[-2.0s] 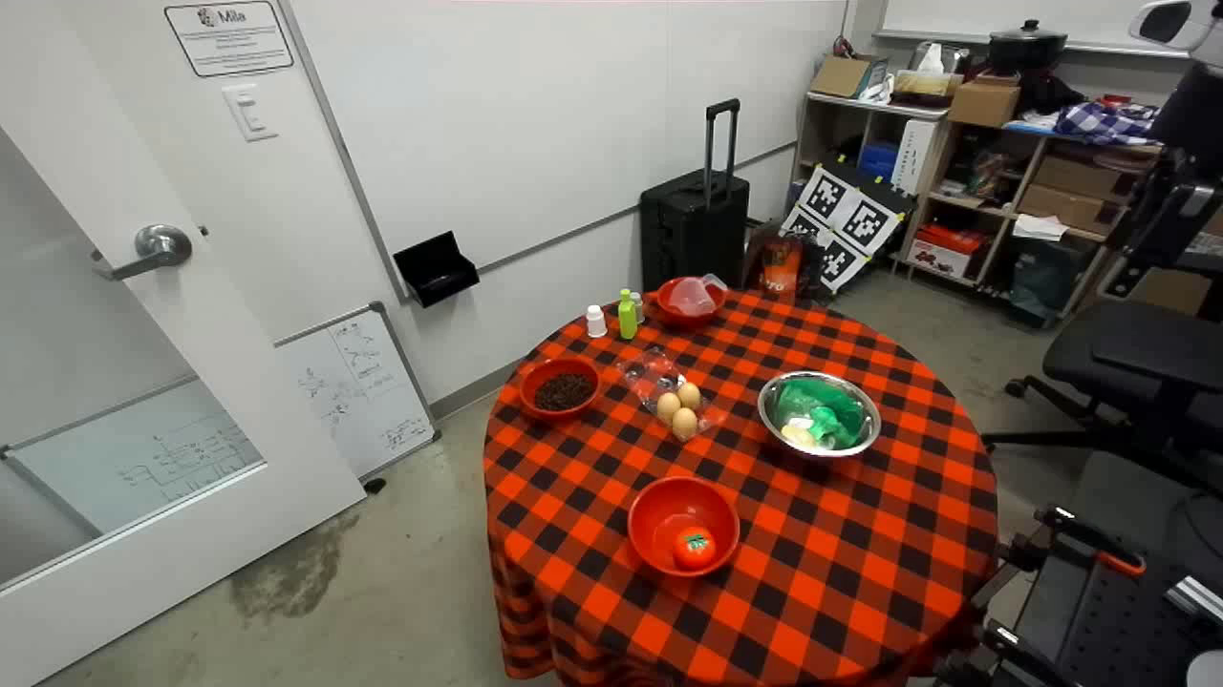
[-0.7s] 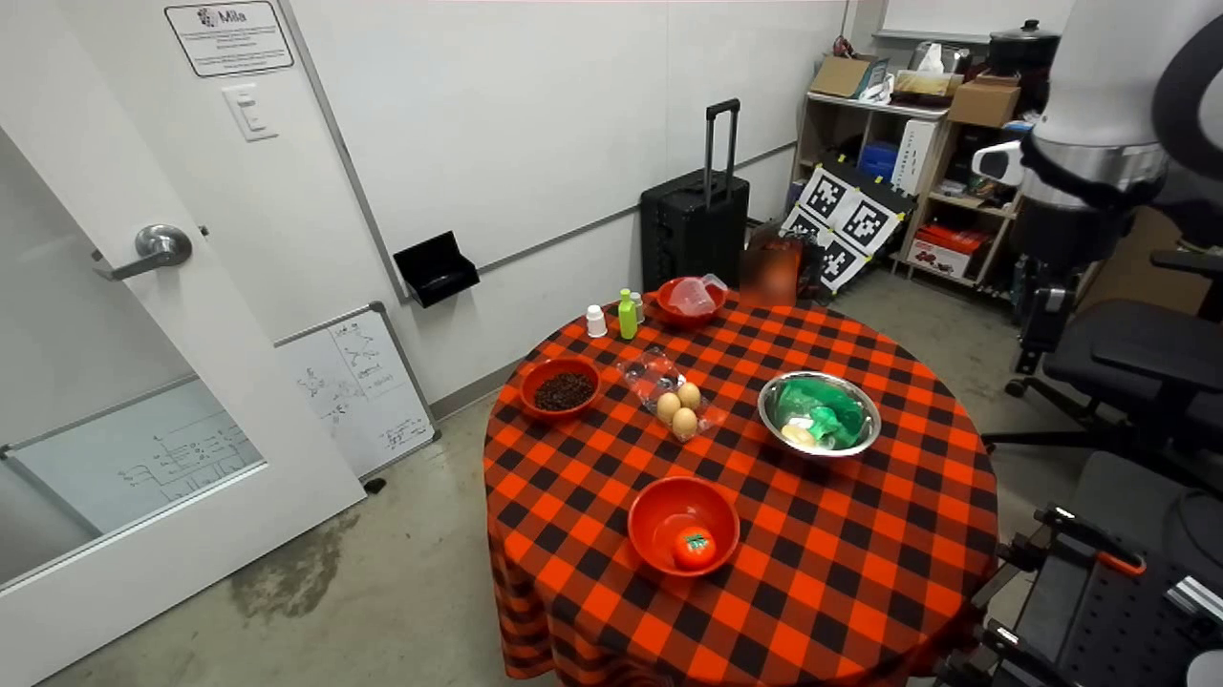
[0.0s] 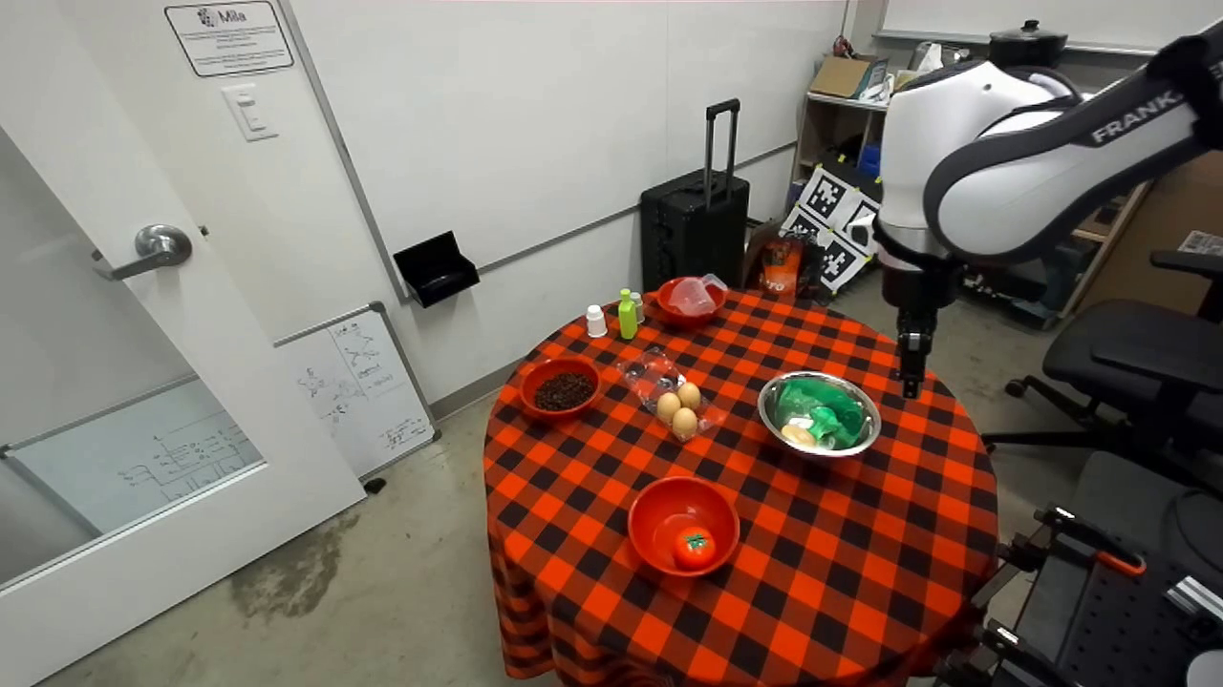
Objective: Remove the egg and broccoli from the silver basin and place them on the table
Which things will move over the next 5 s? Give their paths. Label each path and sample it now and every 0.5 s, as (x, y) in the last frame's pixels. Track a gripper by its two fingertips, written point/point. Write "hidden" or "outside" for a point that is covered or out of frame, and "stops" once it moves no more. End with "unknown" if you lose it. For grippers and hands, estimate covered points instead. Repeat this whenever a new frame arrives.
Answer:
gripper: (914, 353)/(910, 394) (860, 356)/(851, 393) (845, 353)/(834, 386) (852, 365)/(841, 398) (846, 383)/(835, 416) (835, 393)/(823, 426) (823, 393)/(811, 425) (815, 396)/(802, 427) (812, 402)/(799, 433) (811, 406)/(797, 436) (811, 416)/(796, 446)

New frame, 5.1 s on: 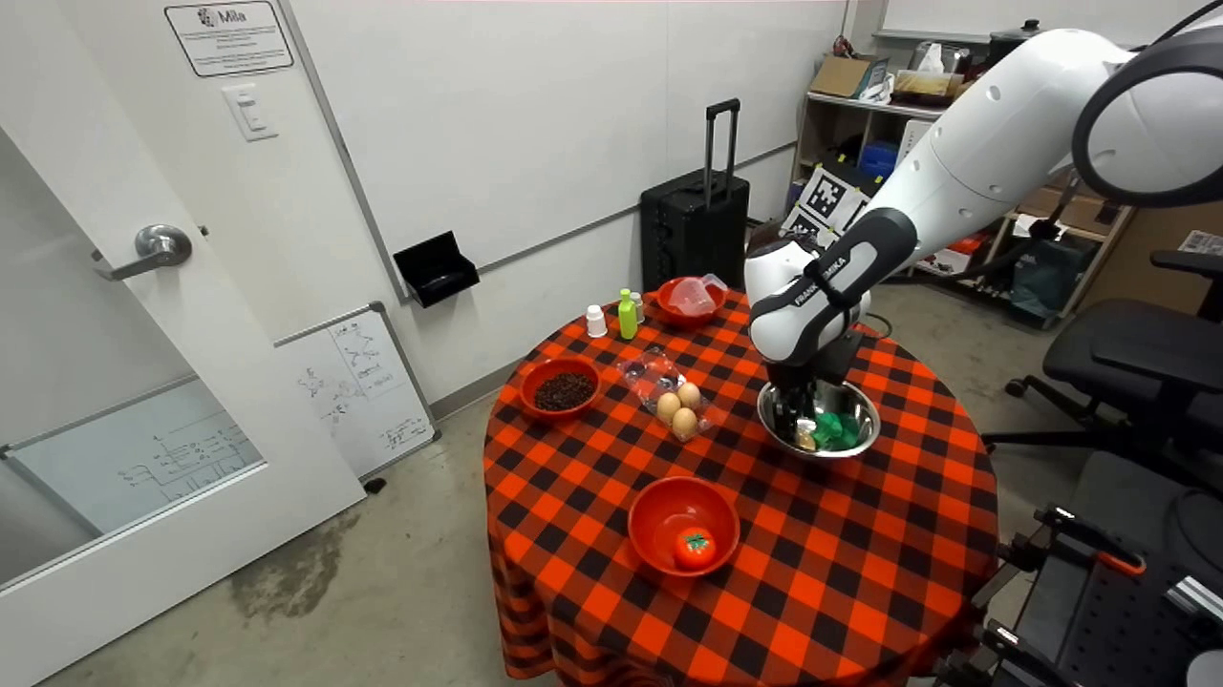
beige egg: (801, 439) (801, 440) (799, 433) (798, 428) (793, 410) (798, 400) (798, 427) (791, 468) (784, 499) (780, 514) (776, 504)
gripper: (811, 418)/(796, 447) (810, 424)/(797, 449) (808, 431)/(798, 448) (806, 428)/(797, 443) (800, 408)/(790, 422) (807, 392)/(797, 407) (812, 419)/(808, 437) (813, 465)/(816, 485) (800, 491)/(803, 511) (797, 508)/(800, 528) (793, 492)/(797, 528)

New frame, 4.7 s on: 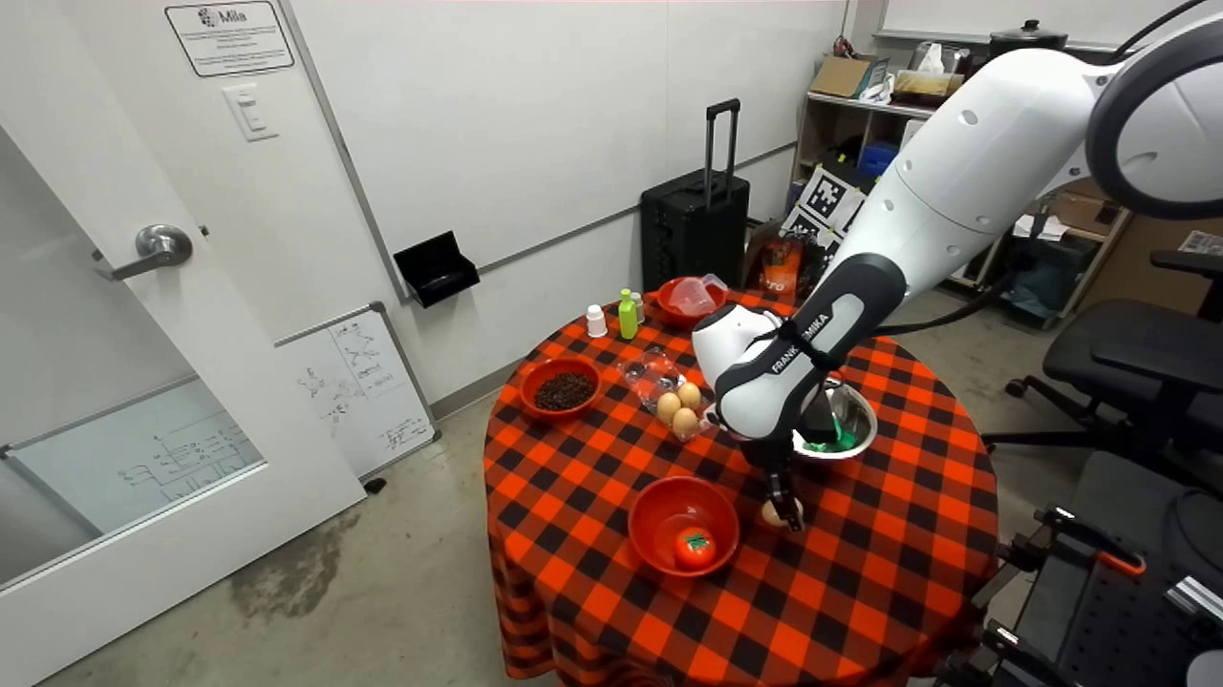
gripper: (796, 503)/(799, 528) (794, 489)/(797, 526) (788, 480)/(791, 516) (775, 453)/(778, 490) (795, 406)/(791, 441) (832, 371)/(819, 403) (849, 376)/(833, 406) (852, 387)/(834, 417) (848, 397)/(828, 427) (843, 407)/(823, 437) (839, 413)/(820, 444)

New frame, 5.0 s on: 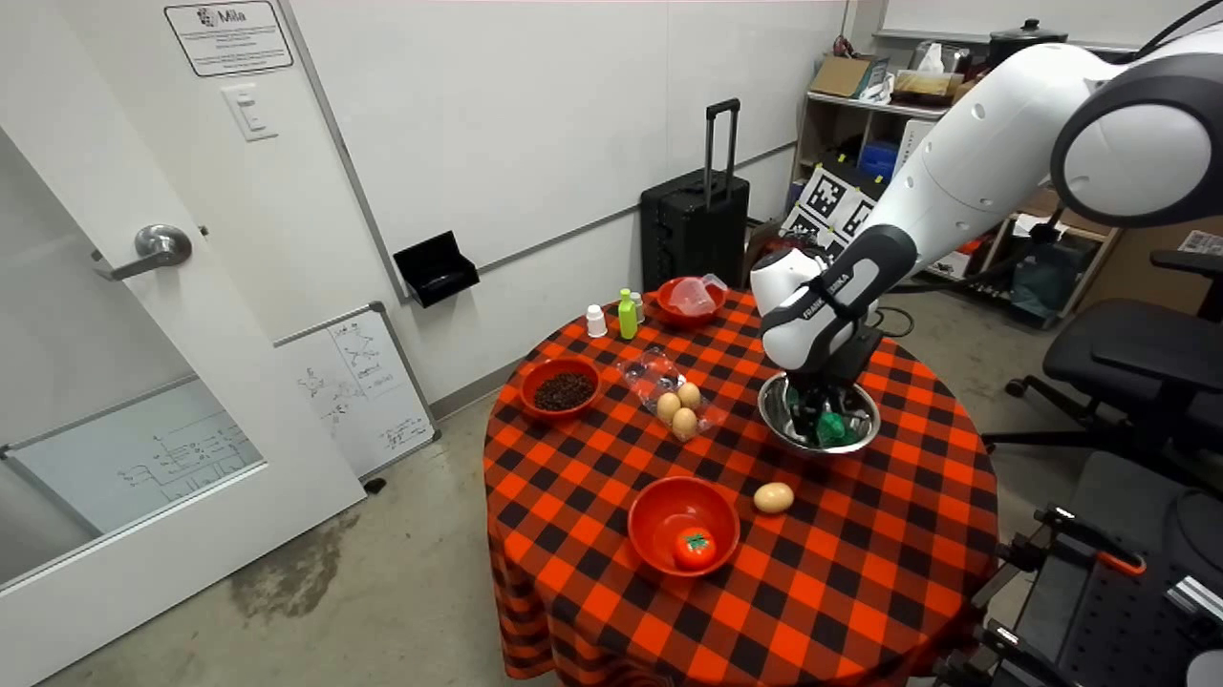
green toy broccoli: (827, 427) (827, 427) (826, 425) (823, 414) (817, 396) (819, 423) (823, 468) (823, 493) (815, 506) (808, 517) (808, 518)
gripper: (839, 413)/(820, 444) (839, 418)/(821, 447) (838, 423)/(825, 443) (830, 410)/(817, 431) (825, 382)/(812, 404) (820, 416)/(812, 442) (827, 461)/(828, 491) (819, 486)/(826, 517) (811, 502)/(818, 533) (804, 499)/(815, 540) (804, 492)/(814, 538)

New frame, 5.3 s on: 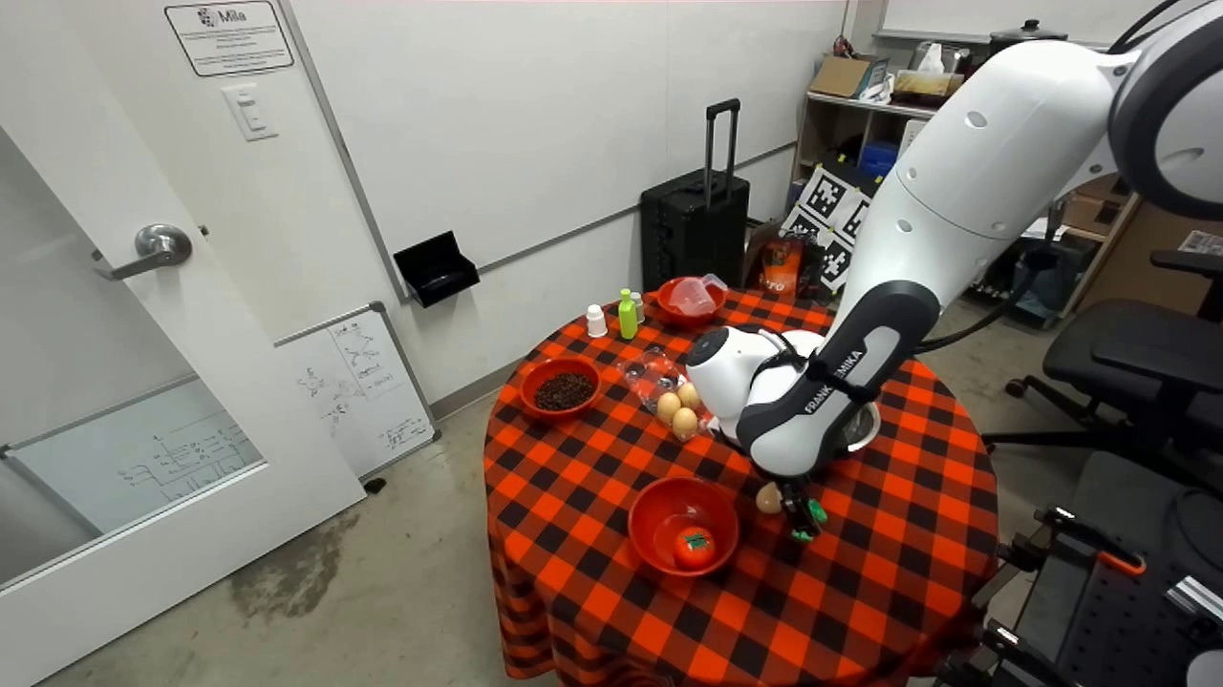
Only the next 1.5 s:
gripper: (805, 485)/(815, 531) (793, 460)/(802, 505) (777, 423)/(780, 467) (773, 415)/(774, 458)

